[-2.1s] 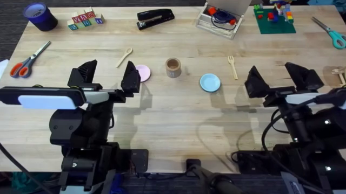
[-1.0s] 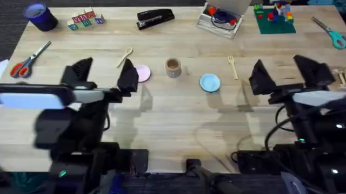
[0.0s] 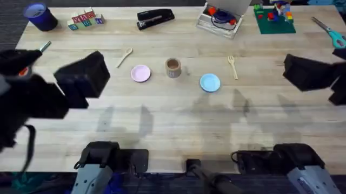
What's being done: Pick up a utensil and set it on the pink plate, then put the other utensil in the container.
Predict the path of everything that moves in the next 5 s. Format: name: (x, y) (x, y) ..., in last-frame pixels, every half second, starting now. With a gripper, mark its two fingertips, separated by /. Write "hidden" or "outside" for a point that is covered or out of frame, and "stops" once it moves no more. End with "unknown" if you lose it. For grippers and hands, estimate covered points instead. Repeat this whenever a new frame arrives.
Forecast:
robot's left gripper: (39, 51)/(92, 51) (41, 44)/(93, 45) (58, 51)/(103, 51) (71, 49)/(110, 55) (97, 47)/(121, 55) (103, 45)/(124, 52) (109, 47)/(128, 54) (116, 49)/(134, 57) (117, 52)/(135, 59) (117, 52)/(135, 59) (125, 57)/(126, 57)

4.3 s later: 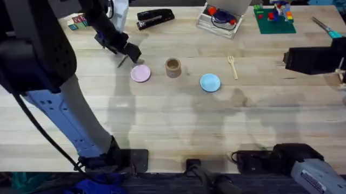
wooden spoon: (125, 57) (124, 56) (123, 55) (121, 53) (129, 57) (133, 64) (134, 69) (137, 71) stops
robot's left gripper: (117, 52)/(135, 59) (125, 56)/(126, 57) (124, 55)/(124, 55) (120, 50)/(120, 50) (129, 54)/(130, 54) (132, 62)/(132, 62) (138, 64)/(138, 64) (135, 66)/(142, 67) (135, 66)/(142, 67) (128, 66)/(148, 68) (126, 65)/(149, 68)

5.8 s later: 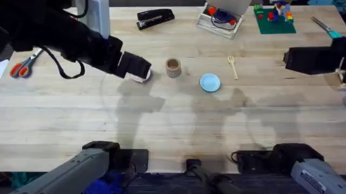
robot's left gripper: (115, 61)/(142, 71) (126, 61)/(142, 81) (132, 57)/(144, 81) (134, 59)/(145, 84) stops
robot's right gripper: (288, 54)/(330, 51) (288, 54)/(330, 51) (288, 54)/(330, 51) (284, 61)/(324, 58) (274, 62)/(310, 58) (252, 55)/(280, 52) (237, 54)/(260, 52) (228, 57)/(249, 54) (226, 61)/(247, 59) (224, 65)/(245, 62) (224, 65)/(244, 62)

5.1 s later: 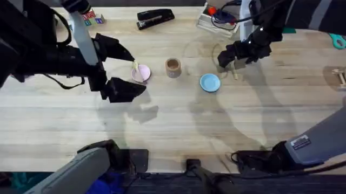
wooden fork: (233, 67) (234, 66) (235, 57) (236, 43) (237, 29) (242, 15) (238, 9) (225, 12) (212, 19) (200, 25) (189, 31)
robot's right gripper: (224, 65)/(244, 62) (232, 64)/(234, 63) (233, 63)/(233, 63) (232, 55)/(232, 55) (234, 27)/(234, 27) (240, 8)/(240, 8) outside outside (212, 15)/(212, 15) (198, 25)/(198, 25) (185, 34)/(185, 34)

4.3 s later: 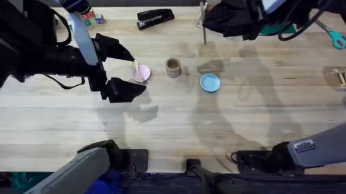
wooden fork: (204, 23) (194, 29) (183, 35) (173, 40) (171, 39) (170, 38) (169, 41) (169, 46) (169, 49) (169, 53) (169, 55)
robot's right gripper: (205, 21)/(205, 21) (190, 30)/(190, 30) (181, 36)/(181, 36) (174, 38)/(174, 38) (172, 38)/(172, 38) (171, 34)/(170, 34) (169, 37)/(169, 37) (169, 42)/(169, 42) (169, 48)/(169, 48) (169, 52)/(169, 52) (169, 52)/(169, 52)

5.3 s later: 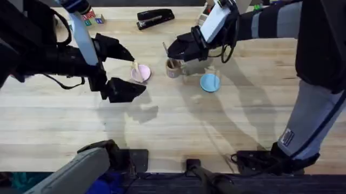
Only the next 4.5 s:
wooden fork: (169, 55) (169, 57) (170, 58) (169, 62) (168, 65) stops
robot's right gripper: (169, 53)/(169, 53) (169, 53)/(169, 53) (169, 58)/(169, 57) (171, 63)/(167, 52) (172, 64)/(167, 51) (172, 53)/(168, 41) (174, 42)/(178, 36) (197, 41)/(208, 33) (234, 47)/(251, 33) (258, 68)/(277, 54)

